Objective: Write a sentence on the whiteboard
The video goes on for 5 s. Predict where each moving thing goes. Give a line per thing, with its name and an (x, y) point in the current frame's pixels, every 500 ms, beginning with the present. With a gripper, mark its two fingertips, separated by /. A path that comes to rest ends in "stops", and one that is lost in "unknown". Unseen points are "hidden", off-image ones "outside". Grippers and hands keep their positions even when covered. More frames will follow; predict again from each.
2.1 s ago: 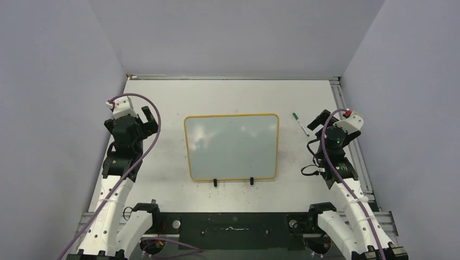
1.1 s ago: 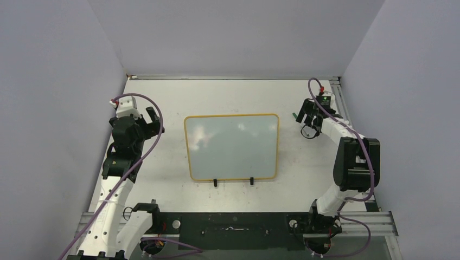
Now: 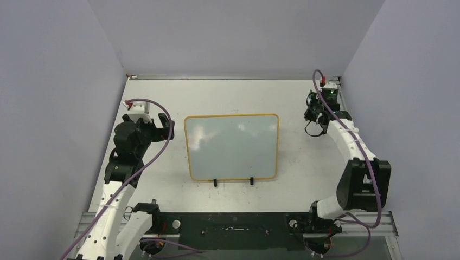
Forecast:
white marker: hidden (250, 99) (233, 152) (233, 175) (235, 183) (236, 183) hidden (236, 177) (243, 168) (252, 156) (262, 135)
green marker cap: hidden (242, 83) (218, 142) (217, 168) (218, 177) hidden hidden hidden hidden hidden (184, 129)
robot's left gripper: (150, 121)/(173, 121) (177, 108)/(199, 124) (205, 137)/(216, 163) (217, 163)/(221, 188) (219, 176)/(219, 179) (220, 178)/(220, 180) (222, 180)/(223, 182) (222, 179)/(223, 182) (224, 176)/(225, 178) (217, 168)/(218, 170) (185, 130)/(187, 131)
robot's right gripper: (306, 114)/(308, 115) (252, 111)/(255, 109) (239, 158)/(241, 156) (240, 182)/(242, 180) (241, 186)/(242, 184) (236, 189)/(243, 179) (228, 184)/(235, 177) (228, 182)/(232, 179) (233, 177)/(235, 175) (252, 158)/(254, 155) (261, 136)/(263, 133)

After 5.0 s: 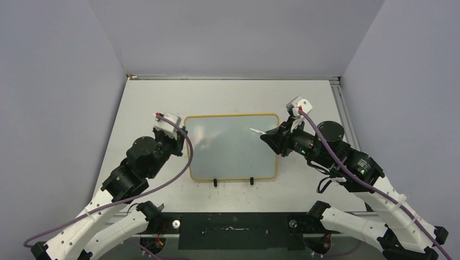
white marker: (262, 133) (264, 112) (271, 113) (273, 115) (271, 118) (260, 125) (256, 126) (254, 127) (250, 131) (238, 143) (223, 148)
green marker cap: (184, 129) hidden hidden hidden (167, 167) stops
robot's left gripper: (184, 129)/(186, 130) (155, 144)/(157, 142) (164, 166)/(165, 164) (156, 173)/(169, 162) (146, 139)/(166, 130) (166, 114)/(183, 119) (183, 122)/(190, 125) (193, 129)/(193, 130) (196, 136)/(197, 137) (195, 144)/(198, 145) (194, 141)/(197, 143)
robot's right gripper: (261, 135)/(263, 133) (263, 113)/(267, 111) (268, 114)/(272, 112) (271, 116)/(275, 115) (270, 120)/(273, 118) (258, 129)/(261, 127) (255, 129)/(257, 127) (254, 130)/(257, 128) (253, 132)/(256, 129) (238, 144)/(241, 142) (221, 151)/(224, 148)

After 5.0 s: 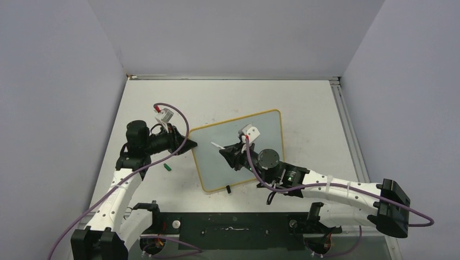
white marker: (222, 148) (217, 146) (214, 144) (212, 143) (211, 146) (210, 149) (211, 153) (211, 158) (214, 153) (215, 151) (217, 150)
robot's right gripper: (220, 150)/(223, 148) (214, 147)/(217, 144) (210, 146)/(213, 143) (210, 143)/(213, 141) (207, 147)/(210, 144) (209, 150)/(212, 148) (214, 152)/(217, 150) (211, 160)/(213, 158) (213, 155)/(216, 152) (214, 154)/(217, 151) (216, 151)/(219, 149)

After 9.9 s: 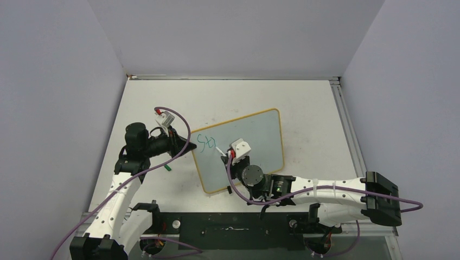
white marker: (224, 154) (224, 150) (225, 147) (229, 147) (227, 148) (229, 151) (231, 149) (233, 147) (235, 145) (234, 147) (234, 149)
robot's right gripper: (223, 156)/(226, 153) (222, 151)/(226, 149) (223, 149)/(226, 147) (228, 149)/(231, 147) (226, 149)/(229, 147) (227, 153)/(231, 151) (231, 149)/(234, 148) (232, 148)/(235, 146) (234, 146)/(237, 144) (233, 147)/(236, 145) (233, 151)/(236, 150)

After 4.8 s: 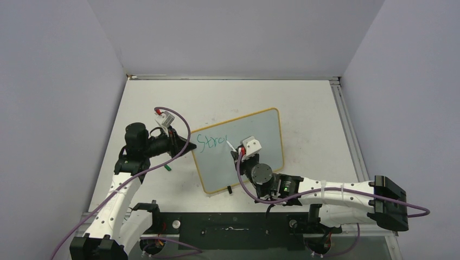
white marker: (234, 149) (234, 149) (235, 147) (236, 145) (238, 147) (241, 147) (243, 144) (242, 146) (242, 148) (242, 144) (242, 143)
robot's right gripper: (233, 151)/(236, 149) (233, 150)/(236, 148) (233, 147)/(236, 145) (234, 147)/(238, 145) (237, 149)/(240, 148) (240, 148)/(243, 147) (242, 145)/(245, 143) (239, 145)/(242, 143) (241, 149)/(245, 148) (242, 146)/(245, 144) (241, 145)/(245, 143)

